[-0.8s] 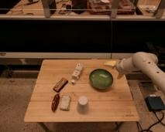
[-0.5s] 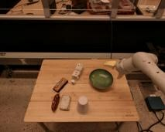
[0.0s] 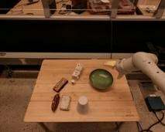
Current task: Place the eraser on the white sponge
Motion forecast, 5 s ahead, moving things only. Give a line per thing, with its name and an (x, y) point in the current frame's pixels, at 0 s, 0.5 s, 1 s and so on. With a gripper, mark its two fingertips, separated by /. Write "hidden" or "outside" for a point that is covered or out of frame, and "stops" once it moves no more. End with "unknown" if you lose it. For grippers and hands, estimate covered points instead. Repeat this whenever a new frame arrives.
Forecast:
robot's right gripper: (116, 75)/(104, 65) (116, 76)/(104, 65) (116, 76)/(104, 65) (111, 78)/(97, 69) (89, 82)/(72, 80) (85, 83)/(68, 81) (80, 80)/(64, 76) (72, 79)/(57, 74) (69, 81)/(54, 77) (67, 84)/(52, 80) (64, 85)/(55, 83)

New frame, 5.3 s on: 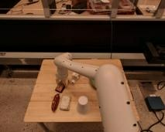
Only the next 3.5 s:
brown rectangular eraser: (61, 86) (62, 84) (62, 87) (61, 94) (63, 101) (65, 103) (64, 102) (64, 101)
robot's right gripper: (62, 84)/(57, 83) (62, 81)/(61, 81) (60, 84)/(59, 84) (59, 93)/(57, 93) (61, 99)/(59, 98) (68, 101)/(57, 101) (71, 100)/(54, 99) (75, 94)/(58, 92)

